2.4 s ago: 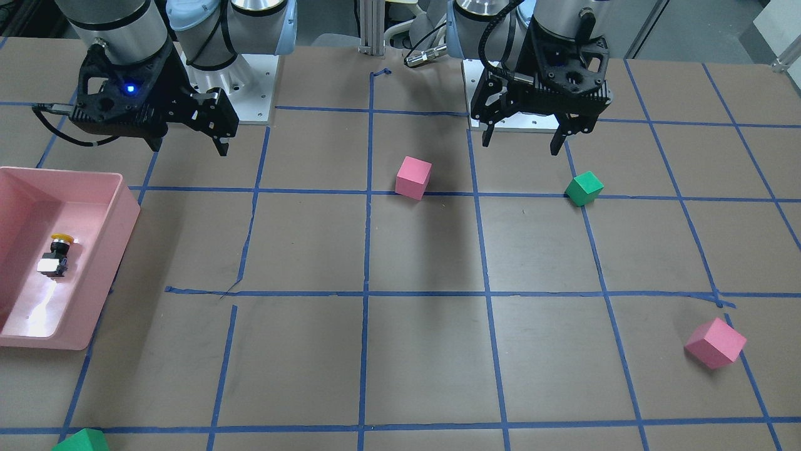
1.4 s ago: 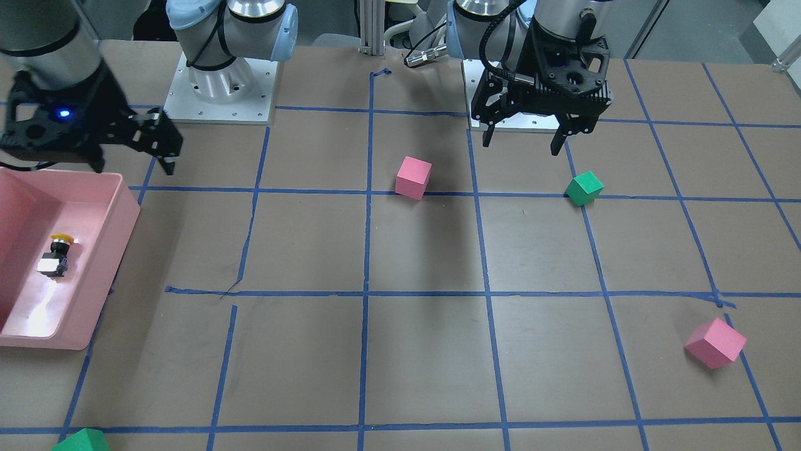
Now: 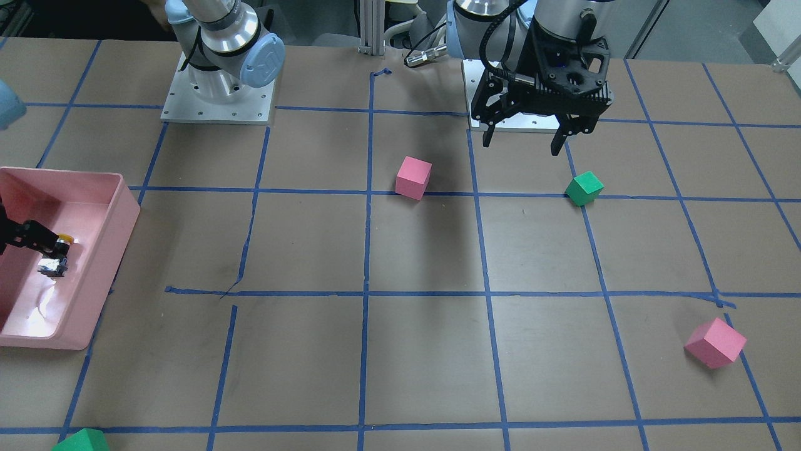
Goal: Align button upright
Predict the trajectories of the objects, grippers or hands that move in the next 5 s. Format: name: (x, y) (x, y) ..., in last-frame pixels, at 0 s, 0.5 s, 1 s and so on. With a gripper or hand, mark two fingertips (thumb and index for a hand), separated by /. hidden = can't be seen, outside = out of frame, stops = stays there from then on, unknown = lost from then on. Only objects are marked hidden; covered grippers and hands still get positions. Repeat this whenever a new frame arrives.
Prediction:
black push button with yellow cap: (55, 256) (55, 256) (55, 256) (55, 256) (50, 255) (45, 254) (37, 250) (23, 236) (135, 243) (200, 247) hidden
human hand on the left: outside outside outside outside outside outside (269, 29)/(259, 25) (280, 27)/(270, 21) (286, 23)/(278, 18) (290, 21)/(283, 16) outside
robot's right gripper: (55, 255)/(7, 251) (62, 262)/(15, 258) (65, 263)/(19, 260) (68, 270)/(23, 266) (72, 273)/(27, 270) (65, 272)/(43, 270) (50, 272)/(29, 270) (32, 255)/(6, 256) (122, 254)/(93, 257) (261, 265)/(236, 265) (367, 260)/(346, 257)

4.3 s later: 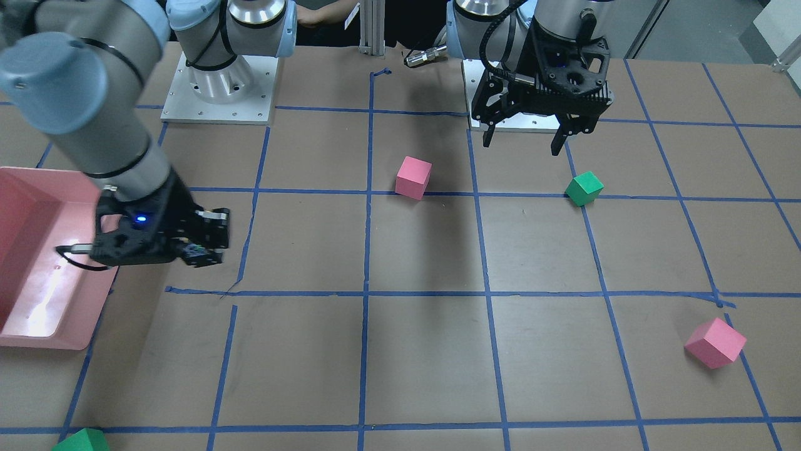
black push button with yellow cap: (200, 247) hidden hidden hidden hidden hidden hidden hidden hidden (377, 257) (377, 257)
robot's left gripper: (550, 152)/(488, 145) (550, 152)/(488, 145) (550, 152)/(488, 145) (550, 152)/(488, 145) (550, 152)/(488, 145) (550, 152)/(488, 145) (551, 153)/(489, 145) (552, 153)/(490, 146) (552, 153)/(490, 146) (552, 160)/(490, 153) (537, 188)/(478, 180)
robot's right gripper: (213, 257)/(187, 259) (332, 262)/(310, 259) (391, 268)/(371, 265) (396, 271)/(376, 271) (394, 270)/(374, 270) (389, 269)/(370, 269) (395, 268)/(365, 268) (385, 261)/(338, 260) (289, 228)/(237, 222) (227, 188)/(166, 178) (238, 163)/(170, 156)

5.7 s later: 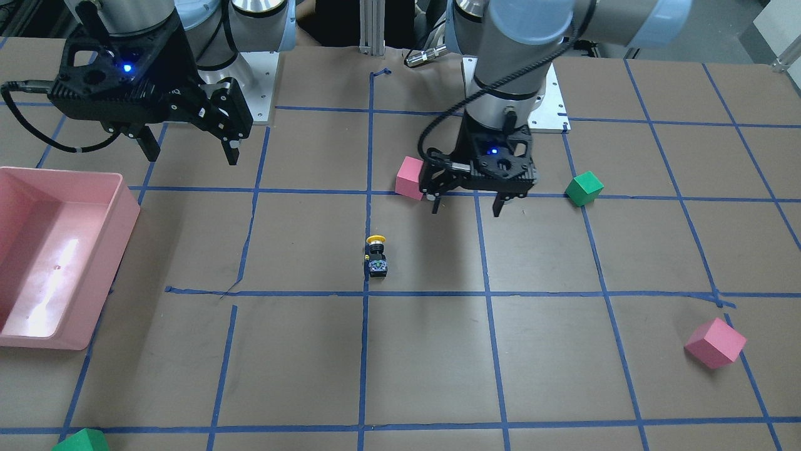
robot's left gripper: (495, 213)/(439, 210) (453, 225)/(401, 227) (434, 231)/(386, 236) (407, 232)/(362, 236) (391, 238)/(349, 239) (391, 246)/(351, 246) (392, 251)/(359, 252) (387, 258)/(371, 259) (399, 274)/(383, 276) (387, 256)/(372, 261) (366, 233)/(356, 243)

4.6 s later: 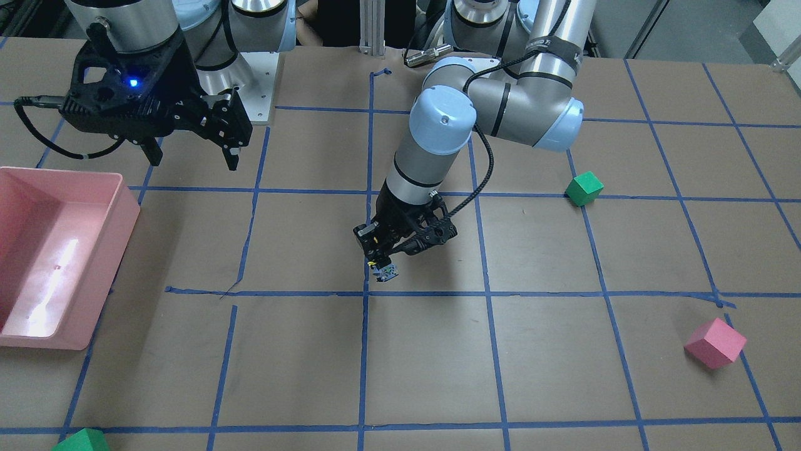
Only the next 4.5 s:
black push button with yellow cap: (382, 263) (370, 243) (367, 252) (364, 265) (362, 276) (361, 283) (361, 289) stops
robot's left gripper: (383, 252)/(369, 258) (368, 232)/(358, 242) (368, 243)/(361, 255) (361, 261)/(355, 274) (361, 268)/(355, 281) (370, 269)/(357, 296) (411, 273)/(391, 310) (488, 221)/(448, 243) (554, 172)/(497, 182) (565, 155)/(504, 160)

